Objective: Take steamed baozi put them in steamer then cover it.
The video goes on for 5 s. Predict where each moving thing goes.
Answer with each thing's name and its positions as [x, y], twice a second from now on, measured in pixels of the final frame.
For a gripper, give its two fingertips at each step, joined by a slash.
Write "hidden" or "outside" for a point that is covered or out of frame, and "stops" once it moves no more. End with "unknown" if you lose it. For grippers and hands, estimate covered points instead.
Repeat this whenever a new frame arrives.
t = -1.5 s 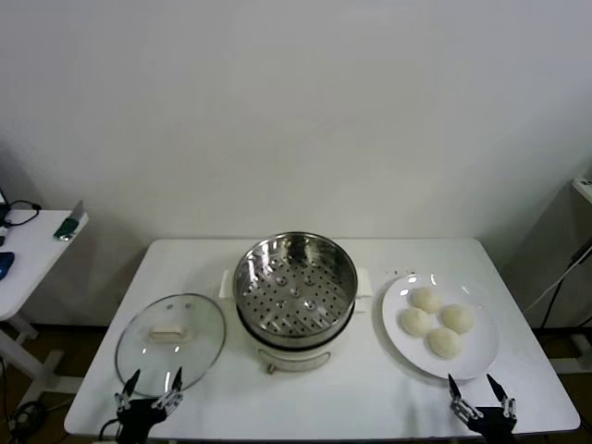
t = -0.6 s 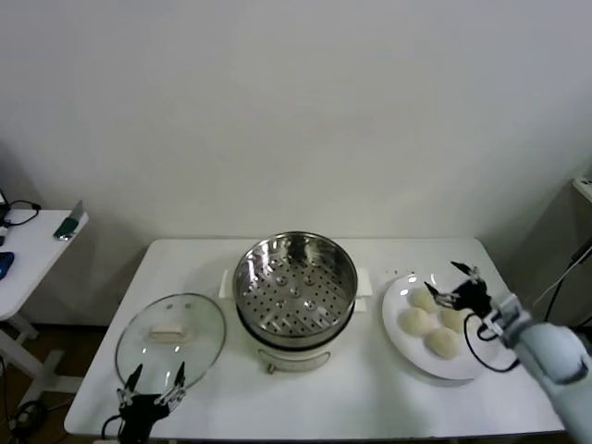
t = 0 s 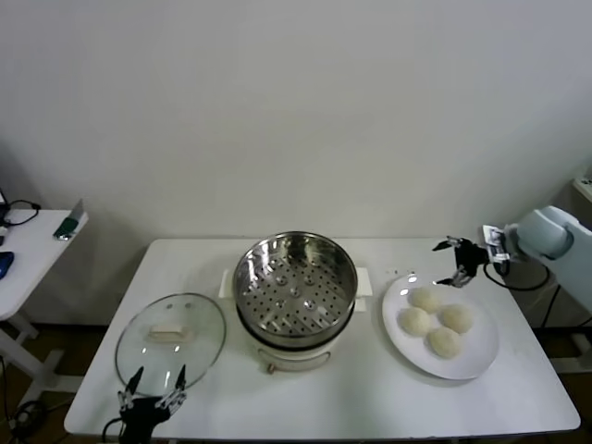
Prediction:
white baozi: [426, 299] [426, 299] [426, 299] [426, 298] [413, 261] [355, 249] [309, 257] [298, 264] [293, 266] stops
robot's right gripper: [436, 255]/[440, 287] [428, 270]/[435, 299] [424, 284]/[432, 312] [423, 286]/[430, 311] [401, 243]/[415, 268] [320, 228]/[350, 246] [290, 257]/[321, 266] [280, 264]/[308, 271] [283, 247]/[316, 260] [387, 233]/[409, 264] [425, 287]/[434, 321]

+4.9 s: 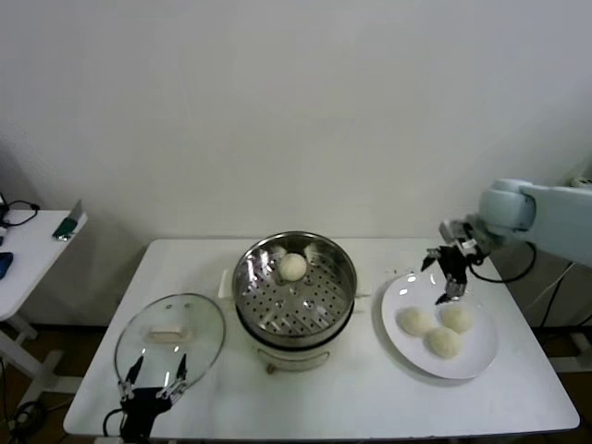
white baozi: [414, 321] [413, 313] [412, 306] [398, 294] [330, 263] [285, 251] [277, 267] [270, 282] [266, 289] stops
robot's right gripper: [424, 280]/[435, 314] [422, 301]/[427, 334] [415, 311]/[417, 334] [403, 261]/[407, 281] [319, 218]/[323, 240] [272, 257]/[275, 279] [266, 272]/[269, 300] [277, 259]/[282, 294] [397, 257]/[408, 293] [439, 314]/[450, 350] [446, 324]/[455, 359]

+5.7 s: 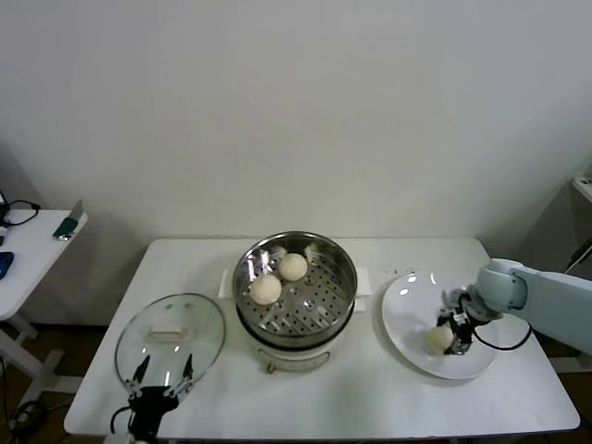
white baozi: [440, 339] [419, 285] [377, 297] [336, 309] [294, 321] stops
white baozi: [457, 318] [457, 318] [457, 318] [457, 318] [457, 318] [457, 318] [457, 318] [457, 318] [455, 318] [455, 316] [427, 306]
robot's left gripper: [148, 356]/[188, 354] [147, 356]/[188, 355] [141, 356]/[183, 354] [135, 358]/[178, 354] [136, 358]/[178, 354] [137, 356]/[180, 353] [139, 352]/[181, 349] [139, 357]/[180, 354] stops
robot's right gripper: [436, 327]/[443, 354] [405, 264]/[418, 290] [307, 262]/[335, 282] [280, 310]/[311, 320] [278, 318]/[308, 325] [281, 292]/[317, 305] [384, 235]/[409, 264] [446, 274]/[461, 306] [455, 298]/[465, 330] [455, 304]/[462, 331] [444, 276]/[451, 301]

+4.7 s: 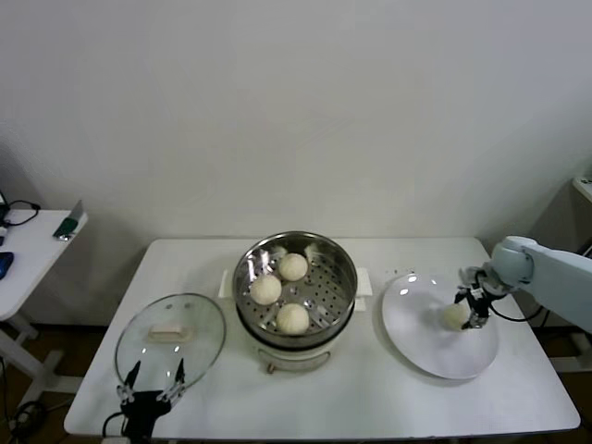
white baozi: [456, 315] [407, 299] [358, 283] [320, 272] [322, 280] [324, 289] stops
robot's left gripper: [139, 361]/[180, 358] [142, 357]/[183, 355] [141, 354]/[183, 351] [138, 354]/[180, 351] [137, 353]/[179, 350] [139, 351]/[181, 348] [137, 344]/[178, 342] [135, 331]/[177, 331] [122, 321]/[165, 327] [115, 320]/[147, 337] [146, 326]/[160, 344]
robot's right gripper: [455, 303]/[462, 328] [425, 245]/[433, 270] [343, 225]/[352, 253] [318, 267]/[327, 294] [321, 274]/[330, 300] [317, 266]/[327, 298] [311, 210]/[309, 244] [379, 178]/[354, 201] [431, 231]/[399, 243] [464, 312]/[429, 318] [475, 333]/[438, 338]

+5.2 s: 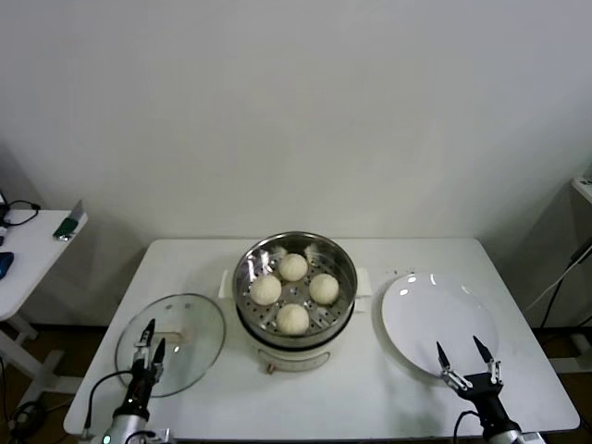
glass lid with white handle: [170, 345] [170, 345] [164, 342] [145, 317] [157, 279] [226, 274] [271, 278] [305, 281] [297, 284] stops
robot's left gripper: [152, 322]/[164, 340] [157, 311]/[163, 327] [158, 315]/[160, 320] [132, 294]/[133, 296] [132, 246]/[134, 249] [211, 240]/[212, 242] [281, 243]/[281, 245] [298, 247]/[298, 250] [290, 251]/[290, 253] [288, 252]/[289, 254] [291, 251]/[292, 261]
robot's right gripper: [479, 338]/[441, 342] [483, 346]/[445, 349] [480, 349]/[442, 352] [482, 350]/[443, 353] [480, 350]/[441, 354] [476, 350]/[438, 353] [484, 348]/[445, 351] [486, 352]/[447, 354] stops

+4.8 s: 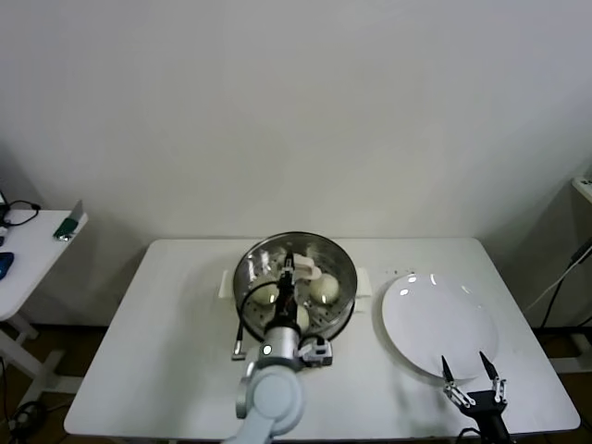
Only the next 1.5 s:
robot's left gripper: [290, 253]/[290, 257] [281, 248]/[288, 268] [223, 261]/[253, 285] [160, 300]/[200, 311]

